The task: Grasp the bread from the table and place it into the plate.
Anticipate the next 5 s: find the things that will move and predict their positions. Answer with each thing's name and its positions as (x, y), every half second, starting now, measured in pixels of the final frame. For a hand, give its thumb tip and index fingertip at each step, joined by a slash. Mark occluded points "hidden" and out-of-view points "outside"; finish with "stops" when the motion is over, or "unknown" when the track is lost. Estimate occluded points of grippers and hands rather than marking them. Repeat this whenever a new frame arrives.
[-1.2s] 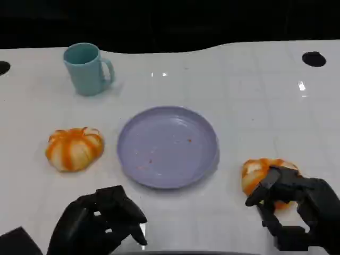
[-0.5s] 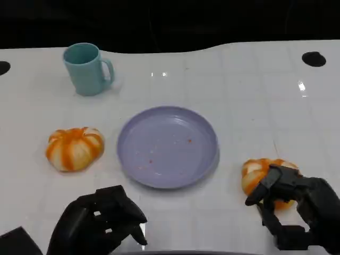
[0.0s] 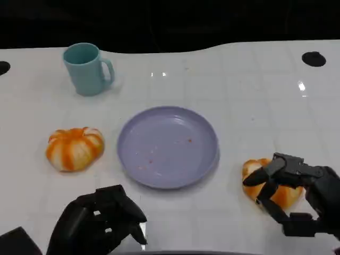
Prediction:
orange striped bread roll: (272, 183) (272, 183) (272, 183) (272, 183) (270, 181) (269, 179) (268, 172) (267, 163) (255, 142) (231, 125) (212, 131)
hand on the left: (146, 244)/(146, 220) (146, 244)/(146, 220) (147, 245)/(148, 222) (149, 246)/(149, 223) (150, 246)/(151, 223) (152, 246)/(152, 223) (153, 247)/(154, 224) (154, 248)/(155, 224) stops
hand on the right: (258, 199)/(243, 183) (276, 211)/(251, 158) (280, 210)/(254, 159) (285, 209)/(256, 160) (275, 200)/(252, 160) (264, 190)/(248, 161) (259, 182)/(247, 159) (256, 176)/(247, 156) (243, 162)/(238, 142) (222, 149)/(217, 128) (203, 151)/(193, 121)

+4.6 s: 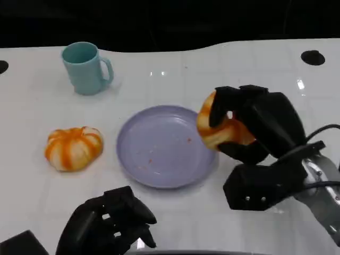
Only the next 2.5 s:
orange striped bread roll: (226, 122) (209, 133) (192, 144) (182, 151) stops
hand on the left: (155, 247)/(156, 222) (157, 249)/(158, 225) (159, 252)/(160, 227) (160, 253)/(162, 228) (160, 251)/(162, 226) (160, 250)/(162, 225)
hand on the right: (218, 147)/(212, 126) (199, 152)/(189, 119) (181, 158)/(165, 112) (184, 167)/(165, 120) (221, 181)/(203, 151) (257, 196)/(241, 181)

